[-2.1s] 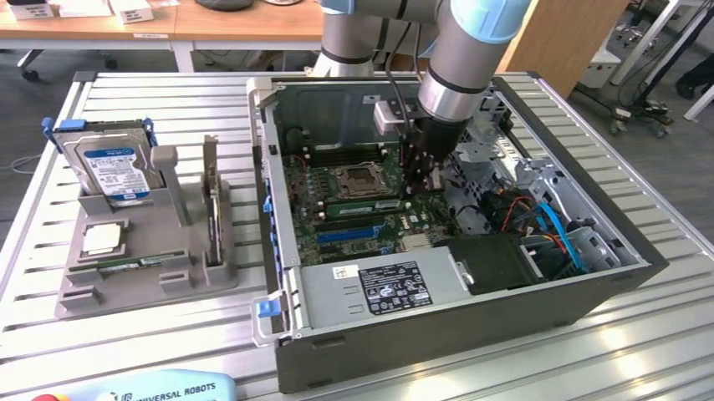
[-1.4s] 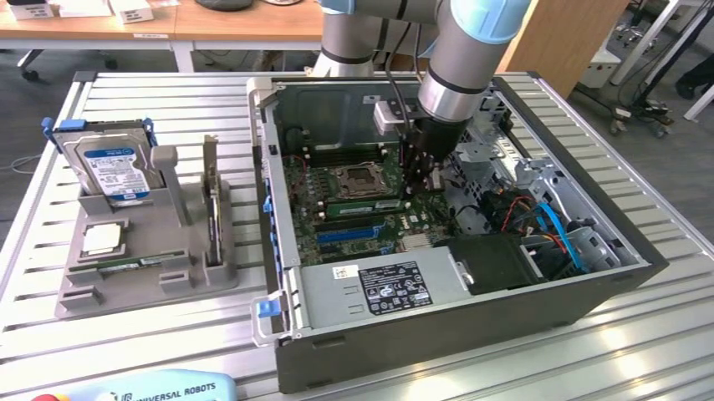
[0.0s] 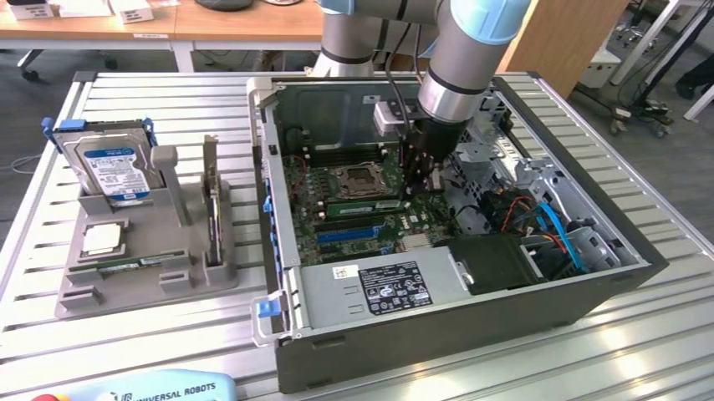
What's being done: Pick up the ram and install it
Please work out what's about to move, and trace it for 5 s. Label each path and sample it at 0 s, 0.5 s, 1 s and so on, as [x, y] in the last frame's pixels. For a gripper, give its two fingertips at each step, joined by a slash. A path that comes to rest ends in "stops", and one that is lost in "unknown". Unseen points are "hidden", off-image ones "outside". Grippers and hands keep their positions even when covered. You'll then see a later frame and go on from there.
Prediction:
black robot gripper: [405, 202]/[404, 197] [405, 202]/[404, 197] [406, 199]/[405, 195] [407, 195]/[406, 190] [409, 191]/[408, 187] [411, 187]/[409, 182] [410, 186]/[409, 182] [410, 186]/[408, 182] [406, 186]/[405, 182] [401, 187]/[400, 182] [396, 188]/[395, 183]

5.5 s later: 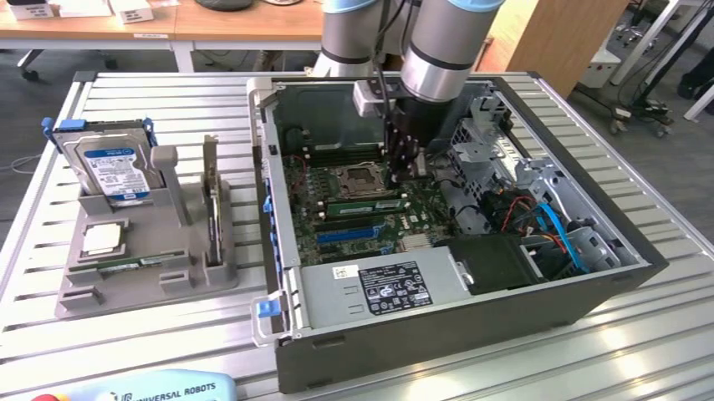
black robot gripper: [392, 188]/[390, 184] [383, 190]/[383, 185] [375, 191]/[375, 186] [367, 192]/[367, 188] [359, 194]/[359, 189] [357, 196]/[357, 191] [356, 198]/[356, 193] stops

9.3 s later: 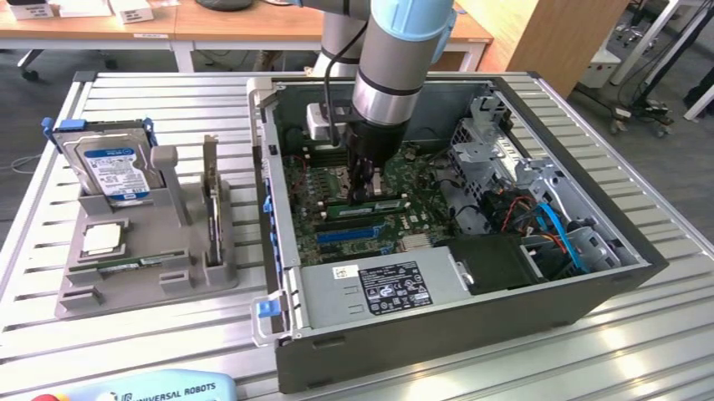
black robot gripper: [356, 205]/[356, 200] [356, 204]/[356, 200] [356, 203]/[356, 199] [356, 202]/[356, 198] [356, 202]/[356, 197] [356, 199]/[356, 194] [357, 196]/[357, 191] [358, 193]/[358, 188] stops

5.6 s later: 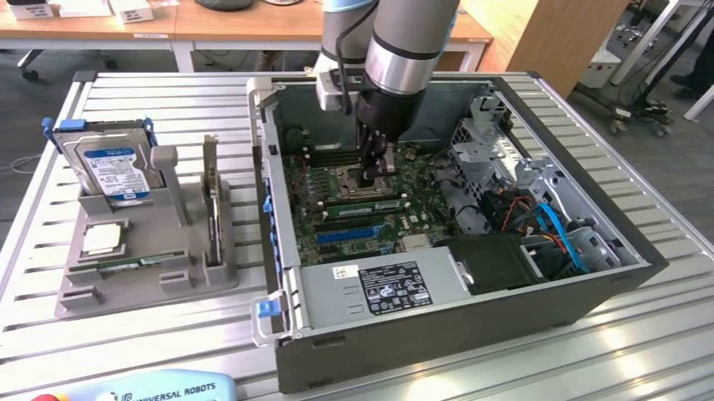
black robot gripper: [365, 187]/[365, 183] [369, 187]/[369, 182] [373, 187]/[373, 182] [378, 186]/[377, 182] stops

